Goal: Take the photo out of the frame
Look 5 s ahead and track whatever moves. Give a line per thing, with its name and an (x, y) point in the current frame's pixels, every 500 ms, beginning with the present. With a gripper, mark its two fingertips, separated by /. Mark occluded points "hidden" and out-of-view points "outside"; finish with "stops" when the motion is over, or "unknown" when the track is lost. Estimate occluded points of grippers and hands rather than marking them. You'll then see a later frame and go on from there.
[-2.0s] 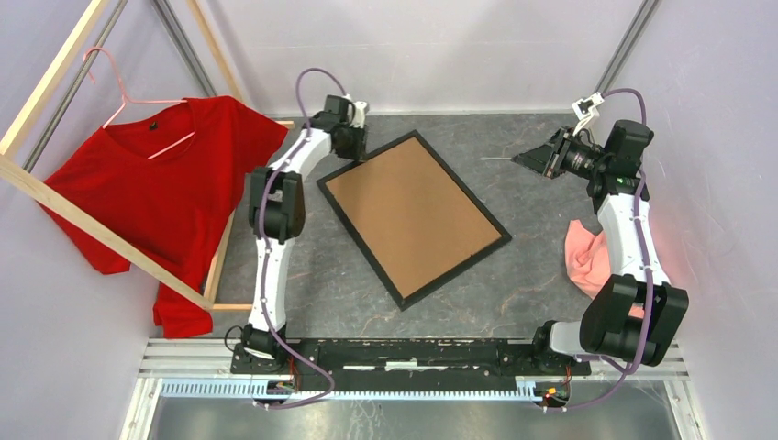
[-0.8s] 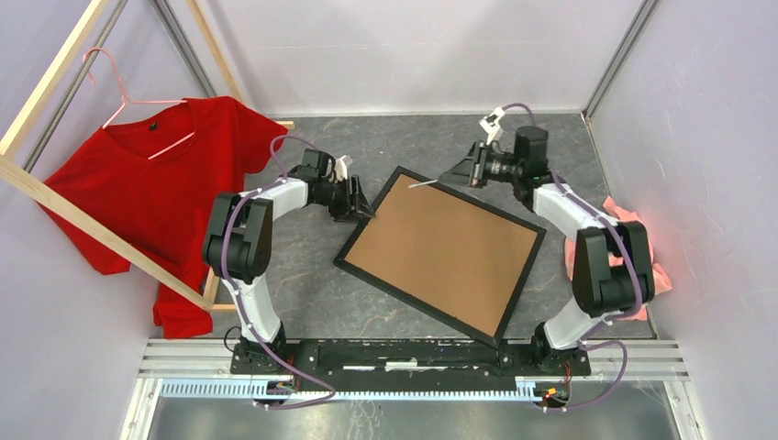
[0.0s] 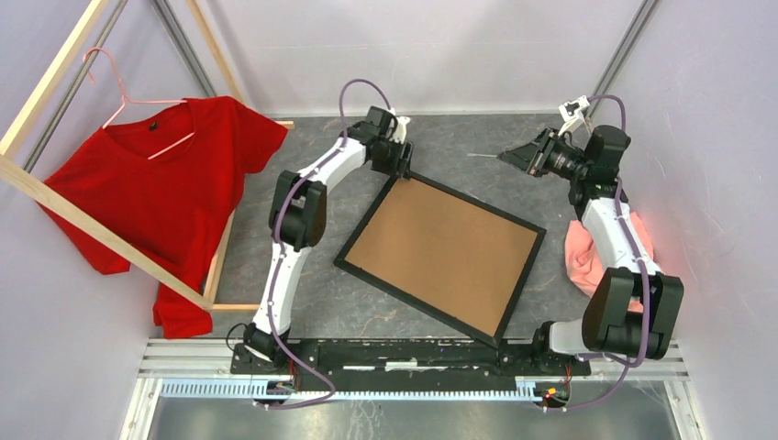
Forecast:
black picture frame with brown backing: (442, 250) (441, 249) (428, 239) (419, 231) (418, 228) (418, 228) (419, 228) (427, 231) (441, 235) (450, 235) (452, 235)
yellow-handled screwdriver: (497, 156) (500, 156) (463, 169) (425, 184) (400, 196) (377, 212) (367, 221) (376, 222) (396, 225) (402, 236) (402, 236)
robot's left gripper: (392, 172)/(408, 177) (393, 172)/(400, 174) (372, 172)/(373, 172) (334, 185)/(334, 185) (335, 193)/(340, 191) (332, 224)/(332, 224) (330, 231)/(331, 231) (338, 237)/(338, 237) (354, 246)/(355, 246) (365, 247)/(367, 247) (364, 247)/(367, 247)
robot's right gripper: (501, 154)/(503, 154) (503, 155)/(506, 155) (474, 163)/(476, 163) (418, 177)/(420, 177) (400, 193)/(403, 194) (379, 207)/(381, 207) (365, 221)/(367, 222) (374, 212)/(377, 213) (400, 228)/(402, 229) (405, 233)/(407, 233) (405, 233)/(407, 234)

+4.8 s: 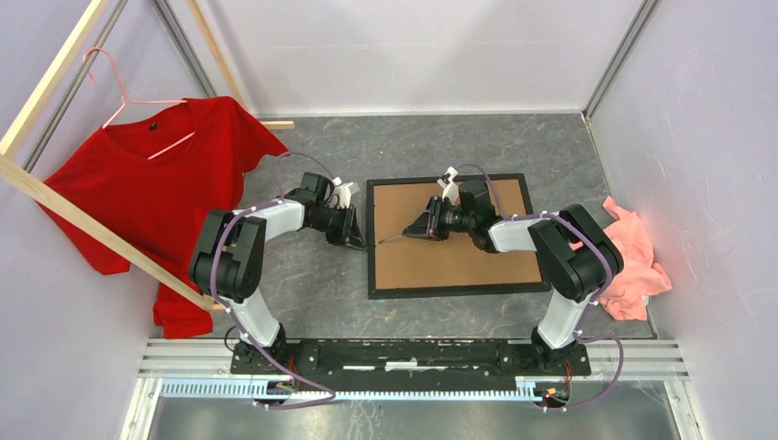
yellow-handled screwdriver: (402, 236) (402, 237) (402, 238) (399, 236) (394, 230) (391, 226) (387, 224) (383, 222) (376, 221) (372, 215) (411, 179)
robot's left gripper: (364, 247)/(367, 247) (365, 242)/(368, 242) (366, 241)/(370, 241) (368, 242)/(373, 242) (368, 242)/(372, 242) (368, 242)/(372, 242) (368, 242)/(372, 242) (368, 242)/(372, 242) (368, 242)/(372, 241) (365, 237)/(368, 237) (354, 207)/(360, 206)
robot's right gripper: (405, 232)/(407, 233) (404, 235)/(407, 236) (403, 236)/(405, 237) (401, 233)/(403, 235) (389, 219)/(392, 220) (388, 223)/(391, 225) (379, 219)/(383, 219) (373, 219)/(378, 219) (368, 220)/(373, 219) (368, 207)/(371, 206) (409, 171)/(412, 172)

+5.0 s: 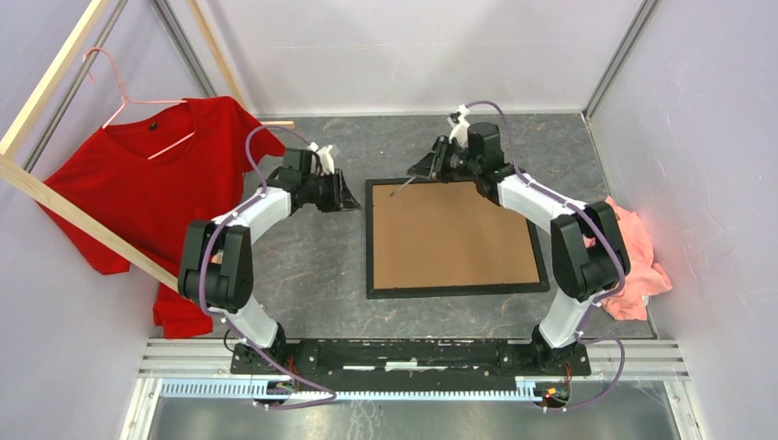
yellow-handled screwdriver: (411, 179) (408, 180) (406, 192) (411, 186) (413, 188) (419, 214) (419, 216) (418, 217) (415, 208) (412, 196) (406, 195)
robot's left gripper: (354, 207)/(360, 206) (372, 192)/(381, 190) (398, 200)/(402, 200) (403, 209)/(404, 209) (400, 208)/(400, 208) (395, 233)/(395, 233) (397, 236)/(397, 236) (398, 234)/(398, 234) (379, 212)/(381, 215) (357, 190)/(369, 189) (358, 197)/(371, 195)
robot's right gripper: (408, 171)/(411, 172) (407, 172)/(409, 173) (405, 185)/(406, 186) (406, 180)/(407, 181) (410, 190)/(414, 190) (419, 205)/(421, 205) (413, 218)/(414, 219) (413, 219)/(414, 219) (417, 217)/(418, 217) (414, 190)/(416, 190) (409, 198)/(411, 198)

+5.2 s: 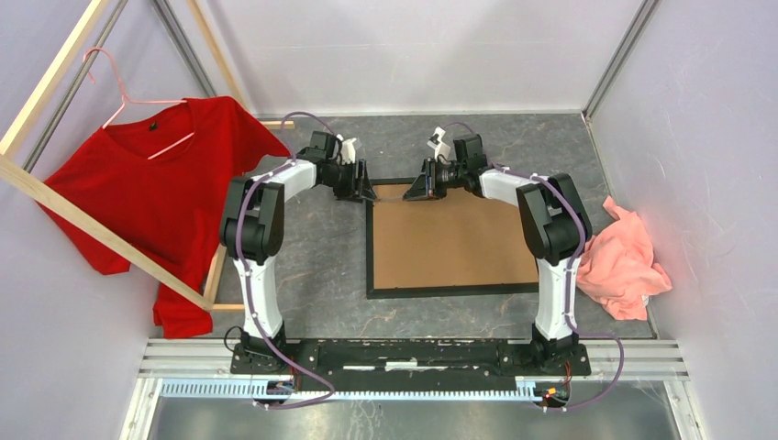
yellow-handled screwdriver: (402, 198) (402, 200) (401, 201) (400, 203) (400, 204) (400, 204) (398, 202) (392, 199) (382, 195) (373, 192) (374, 192)
robot's right gripper: (406, 197)/(408, 198) (404, 201)/(406, 202) (403, 202)/(405, 203) (404, 203)/(405, 204) (405, 204)/(407, 205) (404, 203)/(405, 205) (401, 203)/(403, 205) (389, 196)/(392, 197) (374, 194)/(378, 194) (368, 196)/(373, 195) (365, 197)/(369, 195)

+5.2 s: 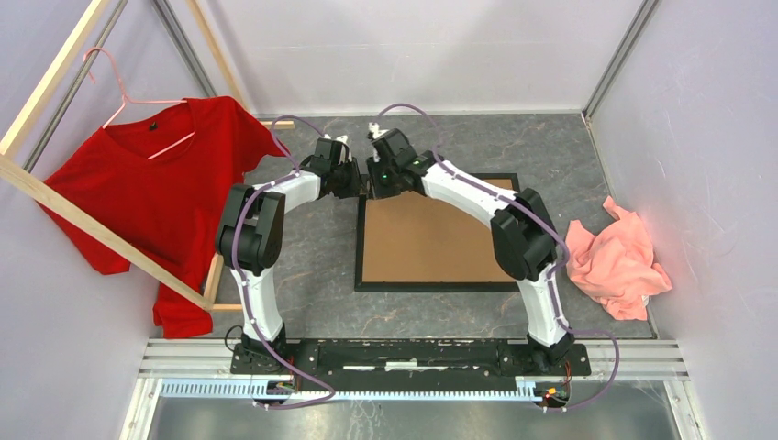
yellow-handled screwdriver: (374, 192) (380, 178) (470, 169) (541, 194) (555, 207) (562, 220) (562, 225) (562, 225) (562, 225) (562, 225) hidden
robot's left gripper: (364, 195)/(369, 194) (374, 195)/(378, 194) (369, 196)/(373, 194) (353, 198)/(358, 196) (350, 198)/(354, 195) (344, 200)/(349, 198) (336, 198)/(347, 194) (334, 181)/(355, 180) (394, 231)/(404, 259) (400, 273)/(403, 300) (401, 279)/(403, 297)
robot's right gripper: (368, 196)/(373, 195) (384, 176)/(386, 176) (463, 167)/(466, 167) (551, 185)/(557, 185) (558, 203)/(563, 203) (558, 212)/(564, 211) (553, 221)/(561, 220) (544, 207)/(571, 199) (537, 198)/(566, 187) stops

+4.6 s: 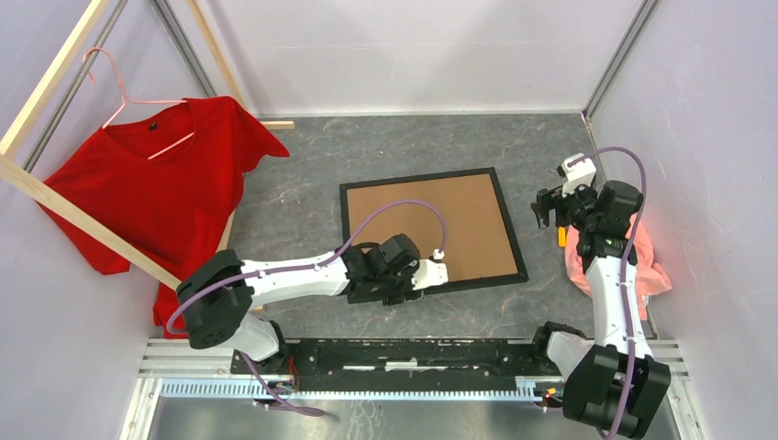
black picture frame with brown backing: (430, 232) (431, 230) (432, 228) (432, 227) (434, 224) (435, 224) (434, 224) (436, 220) stops
robot's left gripper: (401, 272)/(404, 296) (402, 282)/(404, 294) (407, 285)/(408, 289) (405, 280)/(405, 284) (409, 274)/(410, 279) (415, 261)/(416, 265) (400, 272)/(405, 295) (405, 265)/(409, 286) (418, 272)/(418, 272) stops
robot's right gripper: (533, 203)/(562, 191) (533, 203)/(562, 190) (517, 234)/(535, 202) (479, 282)/(474, 246) (472, 287)/(469, 254) (473, 278)/(471, 249) (473, 283)/(473, 251) (479, 281)/(480, 249) (484, 284)/(484, 252) (482, 280)/(480, 251) (478, 280)/(475, 251)

